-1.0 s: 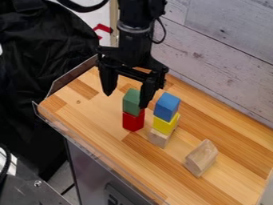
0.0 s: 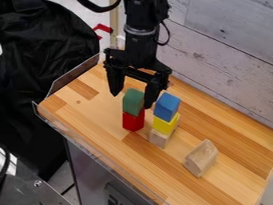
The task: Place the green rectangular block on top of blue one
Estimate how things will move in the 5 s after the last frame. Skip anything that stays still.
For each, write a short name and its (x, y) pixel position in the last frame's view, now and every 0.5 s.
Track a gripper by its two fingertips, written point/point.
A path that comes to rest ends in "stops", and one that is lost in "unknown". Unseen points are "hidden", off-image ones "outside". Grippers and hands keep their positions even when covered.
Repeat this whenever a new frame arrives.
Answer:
green block: (134, 102) (134, 102) (134, 102) (133, 102) (131, 102) (125, 80) (138, 72) (155, 86) (160, 94) (165, 100) (167, 100)
black robot gripper: (115, 95)/(147, 108) (114, 96)/(146, 108) (113, 97)/(144, 108) (113, 100)/(143, 110) (116, 103)/(137, 108) (109, 83)/(133, 87) (121, 74)/(147, 80) (138, 87)/(162, 95) (144, 95)/(167, 102) (149, 101)/(173, 109) (151, 101)/(174, 109)

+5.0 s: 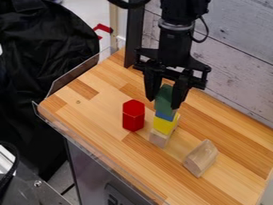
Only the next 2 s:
green block: (167, 100) (169, 96) (171, 93) stops
black robot gripper: (151, 101)/(174, 109) (152, 97)/(178, 106) (153, 93)/(181, 102) (148, 82)/(181, 91) (138, 65)/(178, 74)

